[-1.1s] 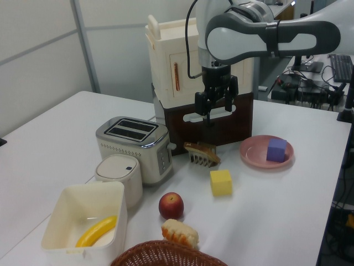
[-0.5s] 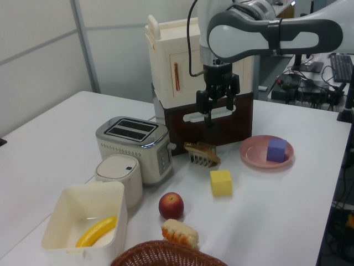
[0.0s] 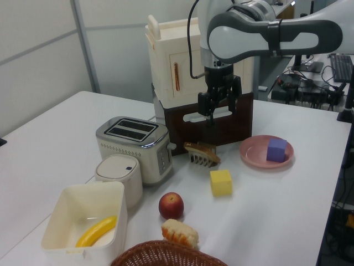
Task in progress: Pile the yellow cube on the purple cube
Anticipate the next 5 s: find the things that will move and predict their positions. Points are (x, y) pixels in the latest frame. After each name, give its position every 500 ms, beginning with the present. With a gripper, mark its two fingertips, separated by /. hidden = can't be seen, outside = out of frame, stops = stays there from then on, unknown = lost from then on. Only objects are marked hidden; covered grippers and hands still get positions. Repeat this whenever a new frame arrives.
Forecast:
yellow cube: (221, 183) (221, 183) (221, 183) (221, 183) (221, 183) (221, 183) (222, 183) (222, 183) (228, 173) (247, 146) (269, 129)
gripper: (231, 112)/(211, 124) (241, 134)/(216, 142) (232, 155)/(206, 158) (229, 164)/(204, 167) (231, 167)/(206, 170) (232, 172)/(208, 175) (235, 174)/(210, 179) (228, 175)/(213, 178) (229, 172)/(214, 174) (251, 137)/(236, 140) (275, 121)/(262, 124)

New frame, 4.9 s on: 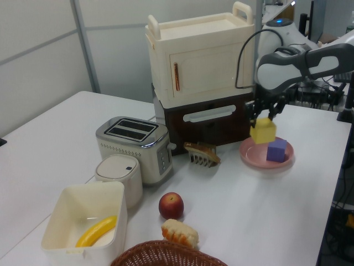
yellow cube: (263, 131) (282, 125) (283, 126) (280, 127) (280, 130) (279, 134) stops
gripper: (268, 124)/(253, 126) (291, 116)/(277, 120) (287, 119)/(274, 123) (285, 119)/(272, 122) (285, 123)/(272, 127) (284, 126)/(272, 130) (284, 129)/(269, 133) (285, 127)/(264, 134) (273, 109)/(251, 116) (238, 99)/(218, 111) (211, 124)/(191, 139)

